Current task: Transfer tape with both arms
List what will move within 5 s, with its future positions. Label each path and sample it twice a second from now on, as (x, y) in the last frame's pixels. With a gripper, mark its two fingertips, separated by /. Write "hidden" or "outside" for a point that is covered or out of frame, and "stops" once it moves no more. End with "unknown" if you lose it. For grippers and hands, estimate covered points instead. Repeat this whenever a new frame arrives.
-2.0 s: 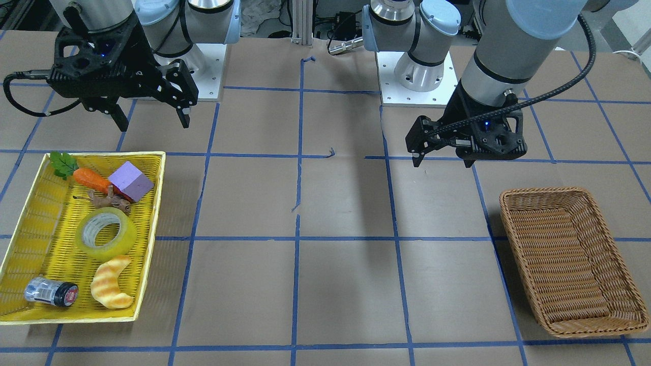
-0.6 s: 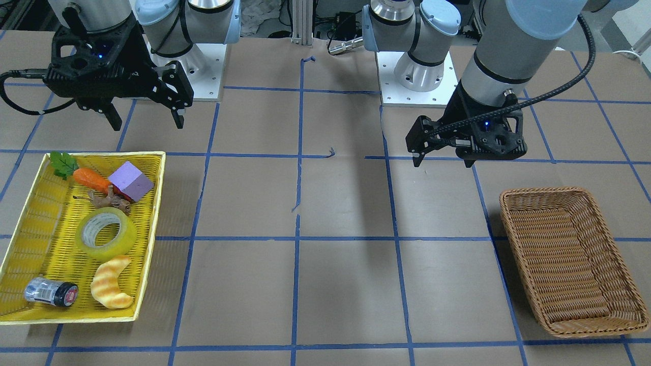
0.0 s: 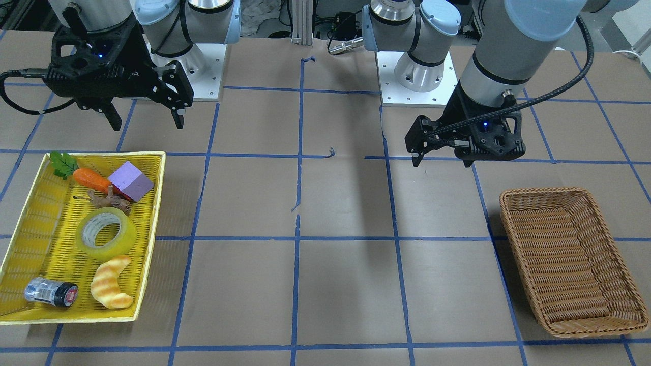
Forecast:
yellow tape roll: (107, 233) (107, 233) (107, 233) (107, 233) (107, 233) (107, 233) (100, 233) (92, 234) (84, 235) (144, 246) (252, 239)
robot's right gripper: (179, 126)/(122, 127) (179, 126)/(122, 128) (178, 127)/(121, 128) (142, 143)/(85, 141) (69, 200)/(20, 200) (90, 234)/(49, 234) (101, 234)/(71, 234) (90, 232)/(81, 232) (68, 234)/(58, 234) (115, 247)/(105, 247) (233, 236)/(223, 237)

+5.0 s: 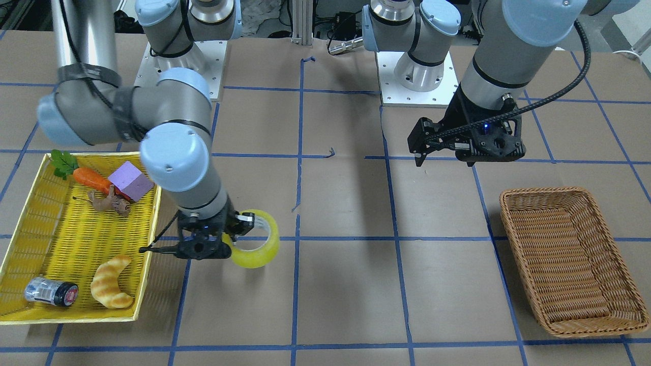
yellow tape roll: (252, 239) (284, 236) (292, 238) (297, 239) stops
robot's left gripper: (464, 163)/(418, 163) (464, 163)/(418, 163) (464, 163)/(418, 163) (460, 163)/(414, 164) (436, 162)/(392, 164) (398, 172)/(355, 172) (359, 197)/(319, 196) (347, 222)/(309, 220) (343, 240)/(306, 239) (340, 241)/(304, 241) (329, 240)/(308, 240)
robot's right gripper: (233, 236)/(223, 237) (279, 234)/(271, 234) (285, 234)/(270, 234) (280, 210)/(236, 209) (229, 153)/(178, 151) (180, 124)/(124, 122) (182, 115)/(126, 113) (188, 114)/(133, 113) stops

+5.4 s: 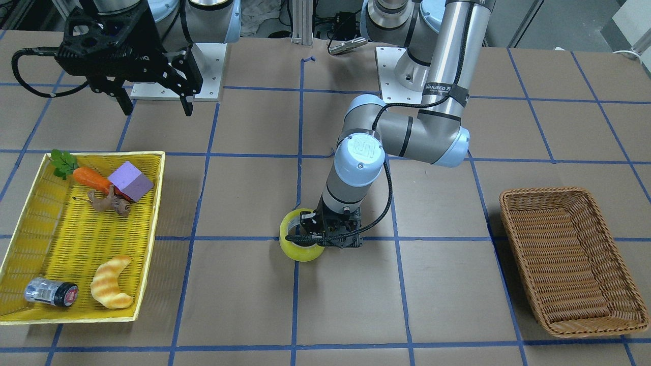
yellow tape roll: (303, 235) (352, 234) (405, 232) (466, 229) (527, 225) (559, 229) (555, 241) stops
robot's left gripper: (327, 236)/(318, 236) (365, 236)/(356, 235) (430, 236)/(421, 235) (512, 230)/(503, 230) (575, 220)/(566, 219) (579, 235)/(570, 234) (589, 247)/(568, 245) (602, 250)/(558, 248) (546, 225)/(503, 227) (507, 185)/(461, 185) (470, 170)/(423, 167)

